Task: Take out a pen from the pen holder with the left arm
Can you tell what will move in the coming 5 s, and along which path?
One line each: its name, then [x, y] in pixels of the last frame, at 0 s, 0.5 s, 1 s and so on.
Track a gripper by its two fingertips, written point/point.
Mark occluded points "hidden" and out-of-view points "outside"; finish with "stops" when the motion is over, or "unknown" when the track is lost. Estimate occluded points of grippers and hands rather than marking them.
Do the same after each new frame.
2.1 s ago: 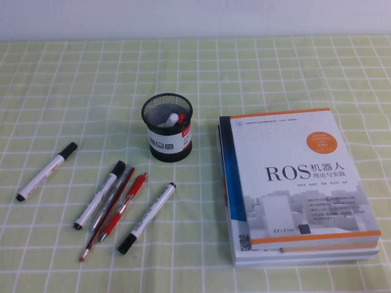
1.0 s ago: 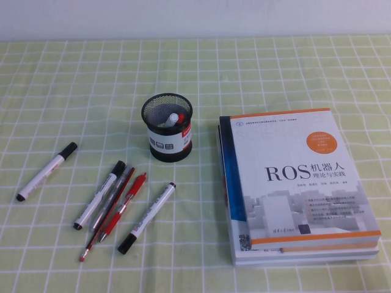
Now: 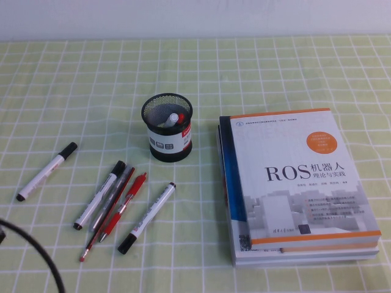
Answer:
robot's left gripper: outside [48, 124]/[48, 124] [129, 135]/[129, 135] [125, 130]/[152, 139] [150, 133]/[176, 145] [152, 113]/[175, 124] [159, 117]/[181, 129] [156, 114]/[178, 124] [148, 107]/[171, 117] [155, 100]/[177, 110] [164, 106]/[172, 110]

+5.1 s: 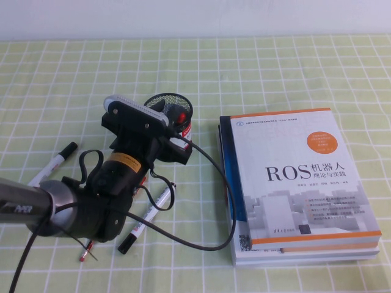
white marker pen: hidden hidden [146, 109] [123, 126] [67, 170] [65, 188] [77, 186] [84, 183] [88, 179] stops
robot's left gripper: [166, 107]/[171, 109] [162, 90]/[166, 92] [154, 60]/[159, 62] [133, 74]/[138, 77] [69, 125]/[74, 127] [84, 163]/[88, 165] [101, 152]/[104, 154] [110, 149]/[115, 152] [95, 132]/[109, 138] [39, 148]/[39, 148] outside/[0, 198]

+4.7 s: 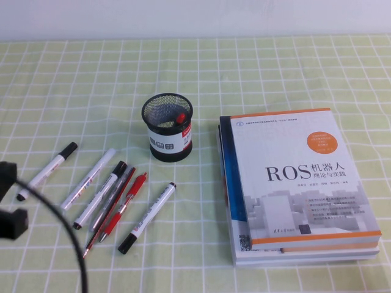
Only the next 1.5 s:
robot's left gripper: [9, 170]/[9, 170] [0, 202]/[0, 202] outside outside

